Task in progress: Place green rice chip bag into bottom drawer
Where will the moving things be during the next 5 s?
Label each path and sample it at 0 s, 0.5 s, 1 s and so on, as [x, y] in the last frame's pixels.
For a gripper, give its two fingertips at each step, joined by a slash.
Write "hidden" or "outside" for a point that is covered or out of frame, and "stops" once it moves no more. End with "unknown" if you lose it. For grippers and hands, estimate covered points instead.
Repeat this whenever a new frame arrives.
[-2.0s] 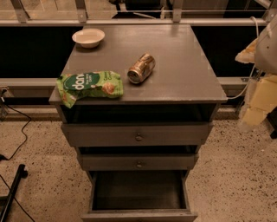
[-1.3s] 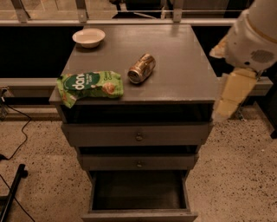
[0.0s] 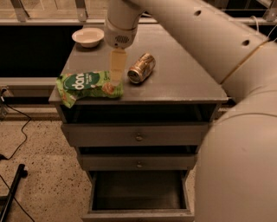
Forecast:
green rice chip bag: [89, 87] [89, 87] [89, 87] [87, 89] [83, 95] [87, 98] [118, 107] [150, 137] [162, 152] [164, 155] [160, 158]
robot gripper: [115, 85]/[118, 40] [104, 94]/[106, 51] [99, 104]/[101, 63] [93, 107]/[94, 76] [86, 103]/[83, 83] [92, 103]/[87, 82] [119, 111]/[116, 90] [149, 142]/[147, 124] [160, 157]/[159, 141] [161, 159]/[160, 144] [158, 163]/[158, 147]

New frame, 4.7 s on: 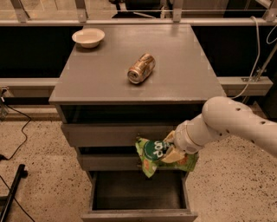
green rice chip bag: [165, 156] [157, 159] [166, 160] [166, 167] [170, 172] [176, 178] [181, 183] [172, 190] [163, 198] [156, 202] [157, 199]
robot gripper: [162, 160]/[161, 145] [155, 165]/[157, 148] [166, 166]/[166, 148] [166, 173]/[167, 155] [171, 179]/[171, 161] [177, 183]/[176, 166] [184, 188]/[181, 172] [176, 194]/[172, 179] [166, 202]/[162, 187] [158, 206]/[155, 193] [158, 202]/[155, 190]

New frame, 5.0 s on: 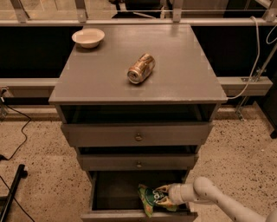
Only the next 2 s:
robot gripper: [158, 202]/[155, 190] [159, 198]/[158, 185] [160, 199]/[159, 181] [160, 203]/[160, 179] [161, 207]/[160, 176]

